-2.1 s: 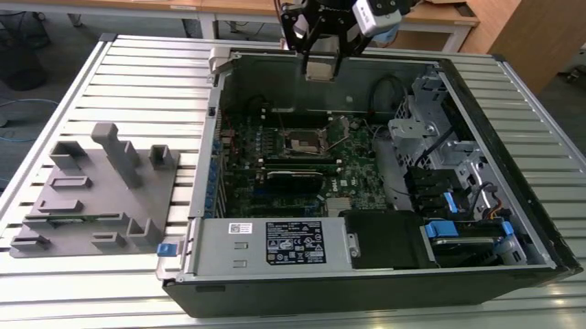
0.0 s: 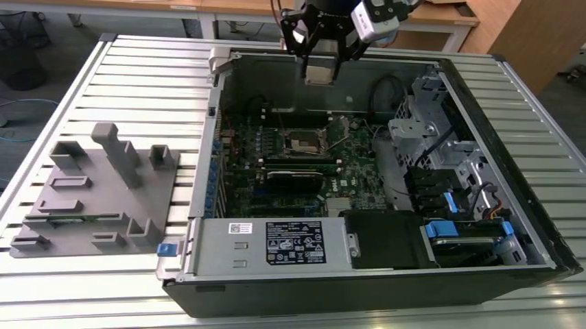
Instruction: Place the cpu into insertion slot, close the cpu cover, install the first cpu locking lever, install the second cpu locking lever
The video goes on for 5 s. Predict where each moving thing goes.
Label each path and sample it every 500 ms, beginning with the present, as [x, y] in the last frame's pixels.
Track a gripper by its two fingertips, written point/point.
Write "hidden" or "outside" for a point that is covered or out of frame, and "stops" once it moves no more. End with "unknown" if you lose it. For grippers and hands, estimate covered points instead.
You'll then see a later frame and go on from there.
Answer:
silver square CPU: [319, 76] [318, 78] [318, 80] [318, 82] [318, 83] [317, 84] [317, 85] stops
gripper: [331, 86]/[305, 85] [331, 87]/[305, 86] [331, 90]/[305, 89] [330, 90]/[305, 89] [330, 93]/[305, 92] [330, 93]/[305, 92] [330, 94]/[304, 93] stops

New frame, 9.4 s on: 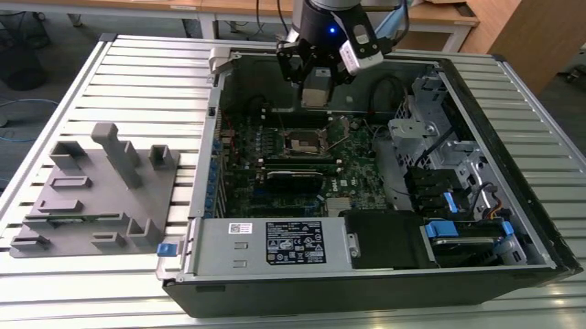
silver square CPU: [314, 98] [314, 99] [314, 101] [314, 101] [313, 103] [313, 105] [313, 106] stops
gripper: [327, 107]/[302, 106] [327, 107]/[302, 107] [326, 108]/[302, 108] [326, 110]/[302, 109] [326, 112]/[302, 112] [326, 113]/[302, 113] [325, 114]/[302, 114] stops

